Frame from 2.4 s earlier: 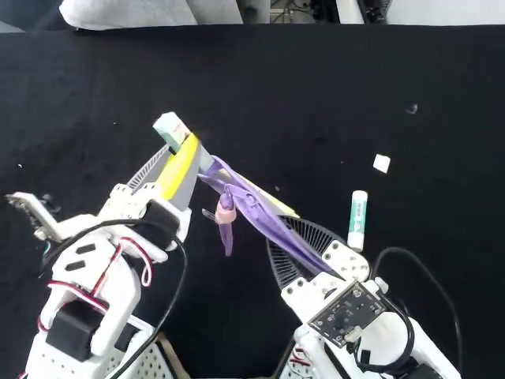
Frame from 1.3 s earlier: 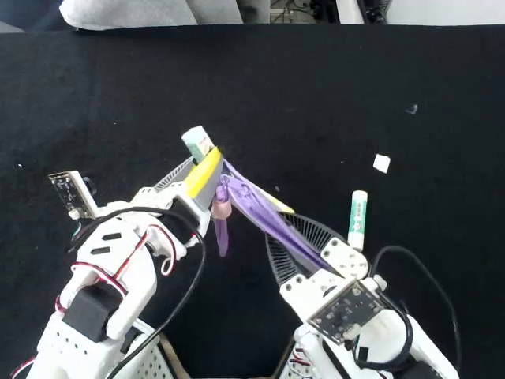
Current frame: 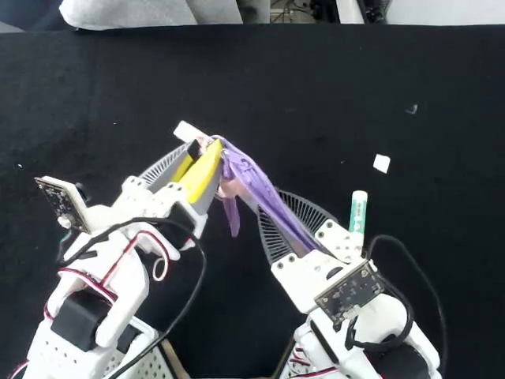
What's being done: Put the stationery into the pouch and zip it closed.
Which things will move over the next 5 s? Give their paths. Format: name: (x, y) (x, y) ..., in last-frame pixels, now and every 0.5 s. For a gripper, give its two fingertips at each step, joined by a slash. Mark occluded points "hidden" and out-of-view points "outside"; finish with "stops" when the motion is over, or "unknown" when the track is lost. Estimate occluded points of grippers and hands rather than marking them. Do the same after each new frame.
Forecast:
purple mesh zipper pouch: (263, 198) (257, 197) (261, 199) (262, 199) (263, 200) (279, 194) (319, 178) (357, 164) (354, 167) (351, 169) (350, 172)
yellow pen: hidden hidden hidden hidden hidden hidden hidden (256, 190) (256, 190) (258, 187) (261, 178)
left gripper: (194, 141)/(219, 139) (121, 114)/(148, 106) (72, 102)/(93, 86) (99, 104)/(121, 92) (144, 110)/(168, 103) (175, 118)/(199, 116) (187, 132)/(205, 133) (201, 150)/(211, 154) (233, 190)/(233, 207) (251, 179)/(247, 196) (262, 172)/(258, 186)
right gripper: (259, 200)/(275, 189) (255, 201)/(273, 189) (259, 203)/(276, 191) (260, 204)/(277, 191) (260, 204)/(277, 192) (276, 200)/(294, 189) (316, 187)/(335, 181) (353, 175)/(374, 174) (351, 176)/(370, 173) (348, 179)/(367, 175) (346, 181)/(366, 178)

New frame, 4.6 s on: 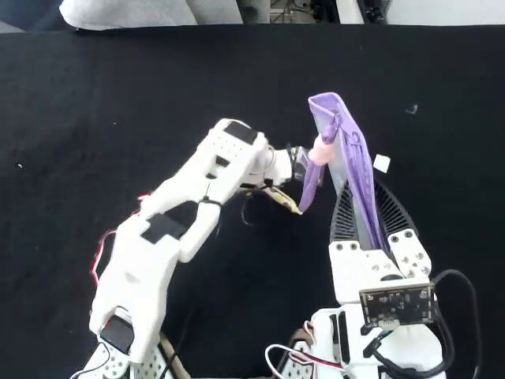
purple mesh zipper pouch: (351, 170) (350, 172) (351, 175) (342, 179) (316, 189) (299, 204) (296, 214) (287, 221) (281, 225) stops
yellow pen: (259, 186) (261, 175) (177, 97) (110, 33) (78, 11) (58, 39) (56, 73) (97, 87) (143, 99) (180, 110) (197, 125)
left gripper: (254, 177)/(249, 193) (264, 171)/(260, 184) (174, 96)/(181, 100) (103, 35)/(118, 30) (70, 6)/(87, 1) (47, 29)/(65, 22) (51, 72)/(66, 58) (104, 98)/(123, 86) (155, 116)/(176, 108) (187, 126)/(208, 121) (199, 138)/(226, 135)
right gripper: (347, 179)/(367, 175) (346, 182)/(365, 178) (348, 185)/(368, 181) (340, 189)/(360, 184) (315, 200)/(336, 191) (303, 216)/(324, 203) (301, 227)/(323, 213) (292, 234)/(313, 218) (284, 237)/(303, 220) (279, 237)/(296, 219) (279, 237)/(296, 220)

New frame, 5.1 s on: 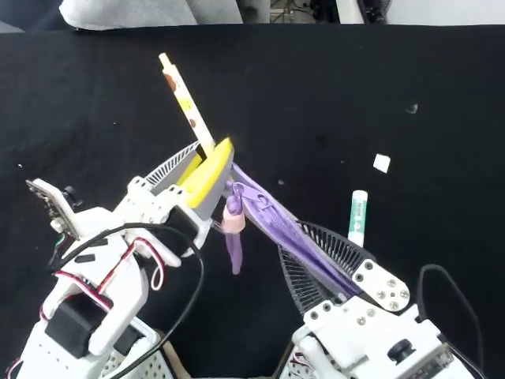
purple mesh zipper pouch: (282, 227) (280, 228) (280, 228) (282, 231) (302, 246) (309, 252) (303, 247) (302, 247) (312, 250) (307, 249) (344, 191)
yellow pen: (199, 129) (205, 148) (210, 174) (214, 174) (226, 178) (246, 187) (279, 220) (271, 212) (304, 230) (292, 228) (327, 172)
left gripper: (200, 141)/(229, 137) (193, 147)/(220, 150) (179, 142)/(206, 146) (121, 127)/(149, 129) (109, 112)/(138, 111) (173, 120)/(200, 124) (182, 125)/(211, 131) (171, 120)/(200, 126) (220, 148)/(246, 156) (134, 118)/(163, 117) (177, 139)/(200, 137)
right gripper: (279, 238)/(297, 220) (277, 238)/(294, 221) (277, 238)/(295, 221) (283, 243)/(302, 224) (309, 265)/(331, 244) (320, 273)/(342, 252) (309, 265)/(330, 243) (309, 265)/(330, 243) (313, 264)/(331, 242) (310, 265)/(331, 242) (342, 199)/(369, 193)

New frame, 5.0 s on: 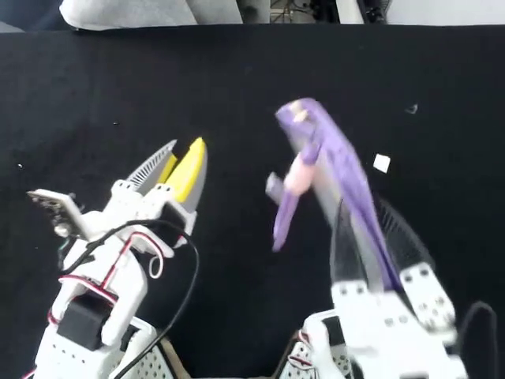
purple mesh zipper pouch: (344, 191) (372, 150) (438, 139) (478, 145) (485, 156) (482, 161) (481, 169) (478, 177) (472, 176) (466, 170) (414, 171)
yellow pen: (327, 172) (359, 134) (427, 122) (473, 125) (484, 137) (481, 143) (480, 150) (478, 157) (470, 158) (459, 158) (402, 159)
green and white glue stick: hidden hidden (357, 221) (357, 221) (357, 221) (357, 221) (356, 221) (354, 219) (336, 187) (308, 133) hidden
left gripper: (177, 139)/(200, 137) (226, 154)/(251, 156) (278, 175)/(298, 178) (320, 183)/(339, 183) (342, 181)/(363, 179) (348, 184)/(370, 180) (347, 204)/(372, 200) (345, 215)/(371, 212) (327, 182)/(350, 177) (298, 126)/(320, 118) (203, 56)/(223, 53)
right gripper: (342, 199)/(369, 193) (371, 152)/(396, 152) (436, 135)/(461, 138) (477, 135)/(498, 141) (487, 143)/(503, 150) (487, 147)/(503, 154) (486, 158)/(503, 167) (487, 168)/(503, 177) (478, 169)/(501, 176) (464, 166)/(493, 171) (417, 168)/(445, 170)

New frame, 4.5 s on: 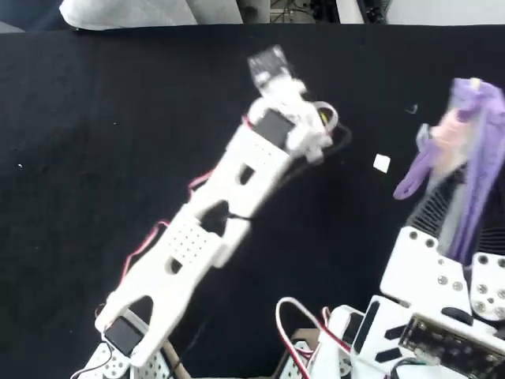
purple mesh zipper pouch: (466, 170) (414, 171) (369, 174) (350, 185) (334, 195) stops
yellow pen: (459, 158) (402, 159) (352, 162) (331, 173) (314, 182) (313, 185) (310, 184) (309, 183) (310, 184) stops
green and white glue stick: (308, 133) hidden hidden hidden (167, 25) (243, 44) (262, 48) (258, 47) (264, 49) (272, 55) (284, 76)
left gripper: (298, 126)/(320, 118) (203, 56)/(223, 53) (128, 1)/(149, 0) (138, 5)/(163, 0) (160, 14)/(189, 6) (233, 43)/(265, 37) (253, 50)/(285, 41) (249, 46)/(281, 37) (254, 47)/(284, 39) (260, 52)/(290, 45) (272, 76)/(303, 70)
right gripper: (464, 166)/(493, 171) (417, 168)/(445, 170) (375, 172)/(402, 171) (353, 185)/(381, 184) (336, 195)/(364, 194) (334, 194)/(363, 192) (332, 193)/(361, 191) (331, 193)/(359, 191) stops

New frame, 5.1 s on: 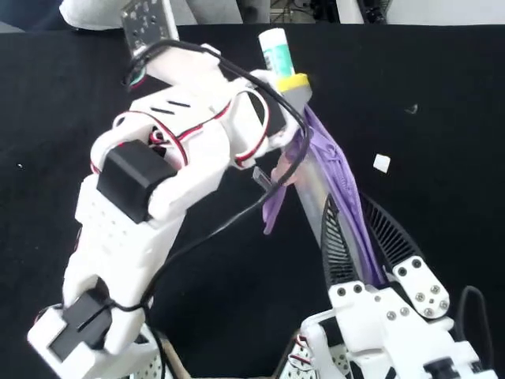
yellow pen: (313, 186) (308, 193) (305, 198) (311, 195) stops
green and white glue stick: (286, 81) (272, 92) (263, 100) (279, 92) (283, 90) (283, 89) (282, 89) (282, 89) (282, 91) (282, 93) (280, 95)
left gripper: (275, 81)/(306, 75) (262, 92)/(293, 87) (255, 101)/(286, 99) (266, 105)/(299, 111) (267, 105)/(302, 115) (260, 98)/(299, 107) (251, 81)/(291, 82) (244, 60)/(279, 50) (246, 54)/(279, 43) (251, 53)/(282, 43) (251, 54)/(283, 44)

